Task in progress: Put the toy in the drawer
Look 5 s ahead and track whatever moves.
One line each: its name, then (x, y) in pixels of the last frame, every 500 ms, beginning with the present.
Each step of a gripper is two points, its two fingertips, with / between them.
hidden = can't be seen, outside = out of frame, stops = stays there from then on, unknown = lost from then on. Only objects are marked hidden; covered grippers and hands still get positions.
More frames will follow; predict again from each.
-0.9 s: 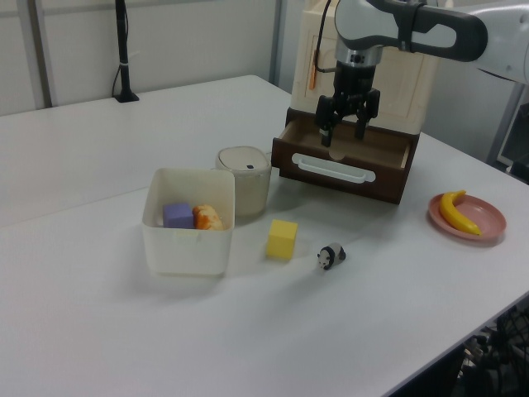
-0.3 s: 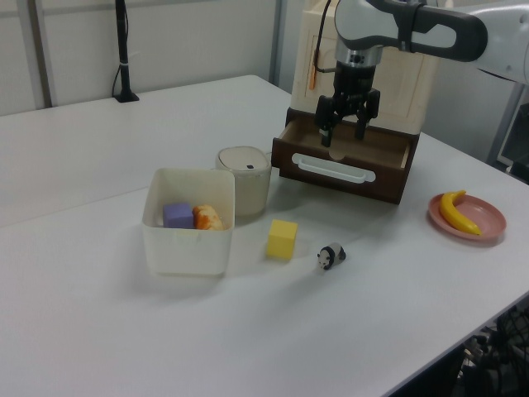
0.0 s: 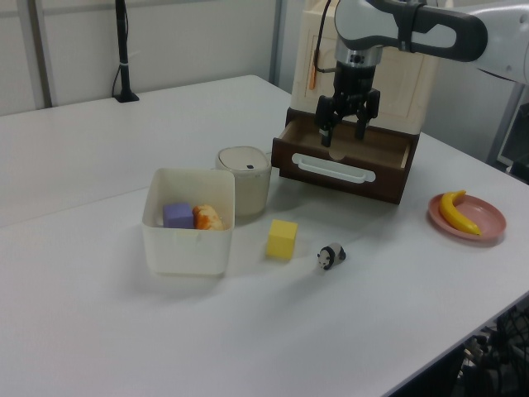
black and white panda toy: (331, 256) (331, 256) (331, 256) (331, 256) (331, 256) (331, 256) (331, 256) (331, 256) (331, 256) (328, 255) (325, 243)
gripper: (358, 139)/(327, 146) (358, 139)/(327, 146) (359, 140)/(328, 147) (359, 140)/(328, 147) (358, 141)/(329, 148) (357, 169)/(333, 181) (357, 213)/(321, 222) (349, 227)/(311, 223) (349, 249)/(312, 243) (337, 261)/(309, 255) (328, 253)/(313, 250)

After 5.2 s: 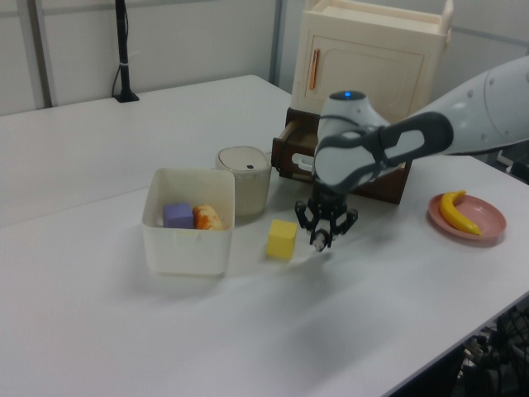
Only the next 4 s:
black and white panda toy: (323, 237) (311, 182) (321, 133) (336, 126) (337, 140) (332, 152) stops
gripper: (328, 245)/(313, 242) (315, 188)/(300, 185) (325, 141)/(311, 136) (342, 132)/(329, 127) (337, 150)/(324, 146) (349, 149)/(324, 141) (342, 135)/(310, 127) (334, 141)/(298, 143) (339, 141)/(307, 146)

